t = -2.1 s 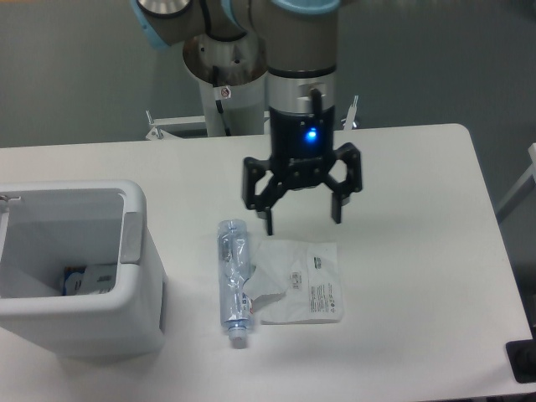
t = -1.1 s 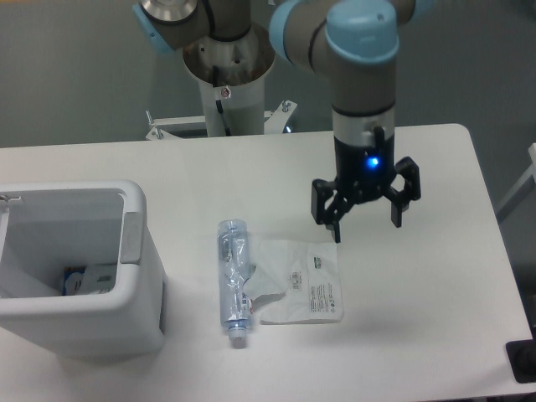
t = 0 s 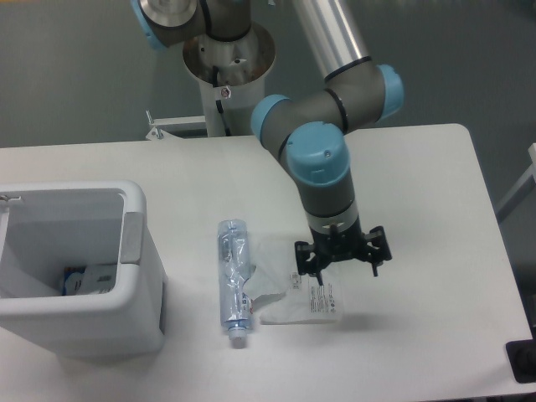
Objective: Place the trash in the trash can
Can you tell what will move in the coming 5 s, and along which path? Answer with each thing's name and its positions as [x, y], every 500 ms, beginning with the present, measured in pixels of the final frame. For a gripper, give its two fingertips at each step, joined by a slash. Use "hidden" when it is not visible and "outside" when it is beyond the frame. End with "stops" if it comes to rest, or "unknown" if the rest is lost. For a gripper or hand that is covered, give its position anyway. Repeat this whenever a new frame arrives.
white plastic wrapper: [296, 281] [296, 281] [296, 281] [296, 281] [296, 281] [296, 281] [296, 281] [296, 281] [295, 280] [287, 271] [295, 266]
clear plastic bottle: [235, 281] [235, 281] [235, 281] [235, 281] [235, 281] [235, 281] [235, 281] [235, 281] [234, 281] [223, 285] [223, 286]
gripper: [377, 271]/[328, 283] [343, 275]/[302, 256] [316, 287]/[288, 255] [297, 304]/[272, 269] [297, 296]/[274, 261] [287, 300]/[264, 264] [285, 299]/[263, 263] [281, 299]/[259, 264] [279, 296]/[260, 265] [269, 280]/[265, 274] [284, 266]/[284, 266]

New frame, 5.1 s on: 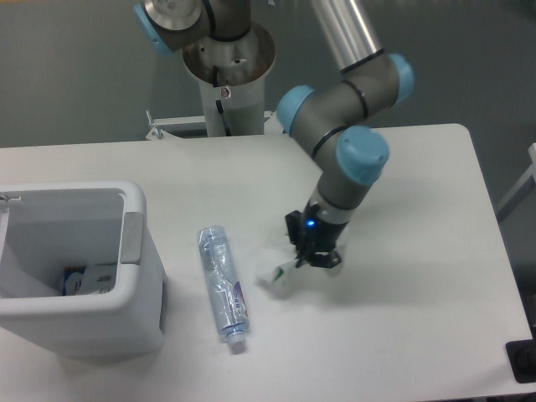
white plastic wrapper: [298, 265] [321, 278] [311, 283] [251, 246] [140, 203] [53, 203] [42, 227] [50, 242] [67, 264] [88, 282] [88, 282]
gripper: [299, 263]/[299, 263] [340, 273]/[340, 273] [339, 273]/[339, 273] [274, 227]/[274, 227] [143, 180]/[143, 180] [39, 198]/[39, 198] [22, 237]/[22, 237] [37, 246]/[29, 242] [69, 239]/[5, 206] [219, 217]/[146, 204] [351, 198]/[283, 205]

